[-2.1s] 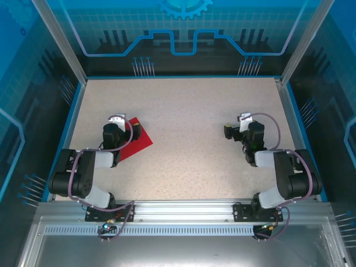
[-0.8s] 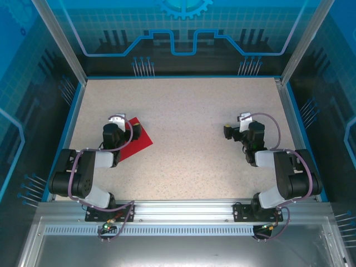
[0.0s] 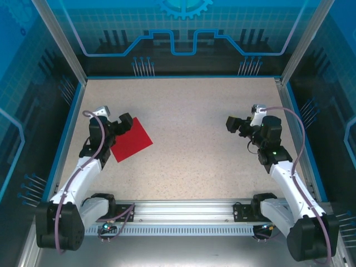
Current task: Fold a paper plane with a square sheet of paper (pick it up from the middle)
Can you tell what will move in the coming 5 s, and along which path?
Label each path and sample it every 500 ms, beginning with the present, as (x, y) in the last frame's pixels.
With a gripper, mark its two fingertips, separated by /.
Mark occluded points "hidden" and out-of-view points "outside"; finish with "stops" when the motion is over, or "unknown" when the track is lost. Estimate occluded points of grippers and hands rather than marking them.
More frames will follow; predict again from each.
red square paper sheet: (127, 140) (127, 140) (138, 139) (160, 140) (183, 144) (183, 144) (183, 144) (187, 147) (188, 148) stops
robot's left gripper: (110, 123)/(127, 116) (126, 130)/(141, 121) (131, 142)/(145, 132) (168, 142)/(184, 137) (179, 147)/(195, 143) (146, 140)/(162, 133) (141, 145)/(157, 138) (139, 148)/(155, 142) (137, 147)/(152, 142) (137, 149)/(153, 144) (139, 144)/(155, 139)
robot's right gripper: (230, 117)/(247, 118) (203, 129)/(218, 130) (203, 135)/(218, 138) (208, 147)/(225, 151) (208, 149)/(225, 153) (179, 134)/(193, 136) (183, 139)/(197, 143) (187, 149)/(201, 151) (174, 155)/(188, 155) (178, 159)/(191, 156) (184, 149)/(201, 147)

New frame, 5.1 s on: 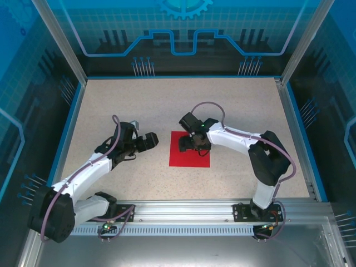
robot's right gripper: (184, 148)/(200, 147) (182, 156)/(197, 151) (183, 159)/(197, 151) (176, 147)/(195, 145) (180, 152)/(199, 150) stops

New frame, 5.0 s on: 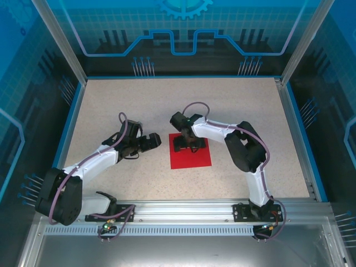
robot's left gripper: (142, 147)/(158, 141) (142, 148)/(158, 141) (142, 148)/(158, 142) (144, 148)/(159, 142) (153, 146)/(168, 140) (157, 147)/(172, 142) (159, 149)/(173, 143) stops
robot's right gripper: (180, 151)/(198, 149) (182, 150)/(196, 148) (186, 148)/(192, 148) (181, 140)/(186, 141) (192, 147)/(199, 150) (194, 150)/(204, 153) (197, 151)/(208, 154) stops

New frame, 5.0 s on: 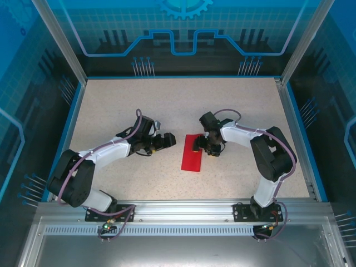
robot's left gripper: (160, 148)/(174, 143) (168, 150)/(177, 147) (184, 149)/(185, 149) (189, 150)/(189, 150) (187, 153)/(188, 153) stops
robot's right gripper: (196, 151)/(209, 155) (196, 152)/(209, 155) (196, 152)/(209, 155) (196, 152)/(209, 155) (196, 151)/(209, 154) (199, 143)/(200, 143) (196, 153)/(196, 153) (198, 157)/(198, 157) (198, 158)/(198, 158) (198, 162)/(198, 162) (194, 165)/(194, 165)

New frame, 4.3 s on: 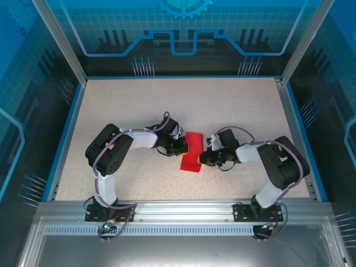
robot's right gripper: (198, 162)/(198, 162) (196, 163)/(196, 163) (197, 167)/(197, 167) (198, 166)/(198, 166) (198, 171)/(198, 171) (196, 164)/(196, 164) (197, 167)/(197, 167) (199, 155)/(199, 155) (201, 153)/(201, 153) (202, 150)/(202, 150) (201, 143)/(201, 143)

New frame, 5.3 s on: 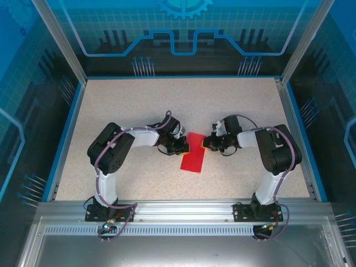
robot's right gripper: (202, 146)/(202, 146) (203, 140)/(203, 140) (203, 140)/(203, 140) (204, 138)/(204, 138) (205, 135)/(205, 135) (204, 137)/(204, 137) (201, 141)/(201, 141) (197, 167)/(197, 167) (199, 166)/(199, 166) (199, 172)/(199, 172) (201, 156)/(201, 156)

